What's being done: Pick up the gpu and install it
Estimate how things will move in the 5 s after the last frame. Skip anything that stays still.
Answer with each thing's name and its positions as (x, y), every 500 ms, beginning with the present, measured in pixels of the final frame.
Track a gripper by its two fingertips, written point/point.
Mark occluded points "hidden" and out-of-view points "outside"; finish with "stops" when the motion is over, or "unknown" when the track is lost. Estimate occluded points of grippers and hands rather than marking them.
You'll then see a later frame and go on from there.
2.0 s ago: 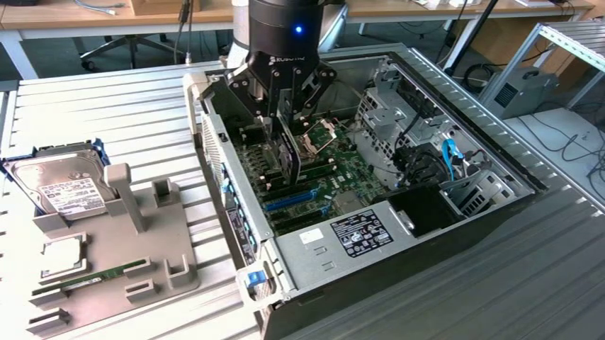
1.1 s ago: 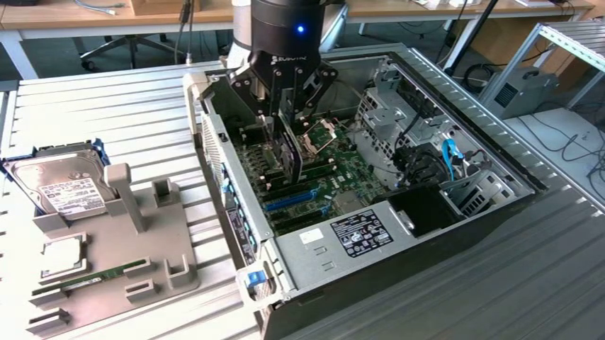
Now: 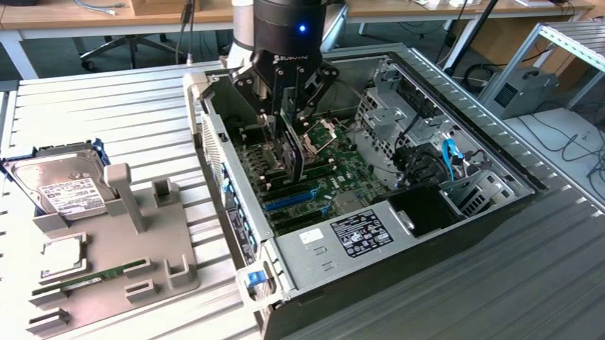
graphics card: (289, 138) (290, 136) (290, 133) (292, 130) (296, 129) (298, 129) (301, 128) (303, 128) (304, 128) (308, 128) (309, 128)
gripper: (289, 131)/(278, 133) (290, 129)/(279, 131) (291, 126)/(280, 128) (292, 123)/(281, 125) (296, 123)/(285, 125) (299, 122)/(288, 124) (301, 122)/(291, 124) (303, 122)/(293, 124) (305, 122)/(294, 124) stops

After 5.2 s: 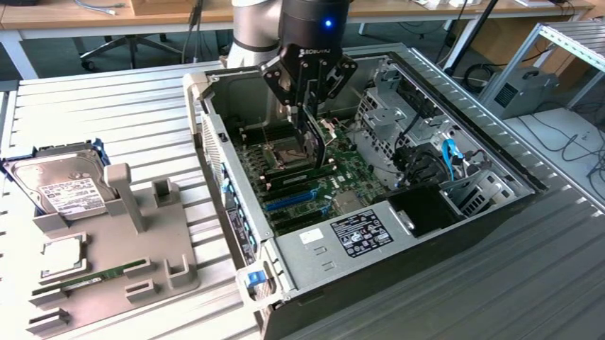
graphics card: (310, 128) (311, 128) (313, 128) (314, 128) (315, 128) (317, 129) (320, 129) (324, 129) stops
gripper: (310, 122)/(299, 124) (311, 122)/(301, 124) (312, 122)/(302, 124) (314, 122)/(303, 124) (315, 123)/(305, 124) (316, 123)/(306, 125) (320, 123)/(310, 125) (324, 123)/(314, 124) (327, 122)/(318, 124) stops

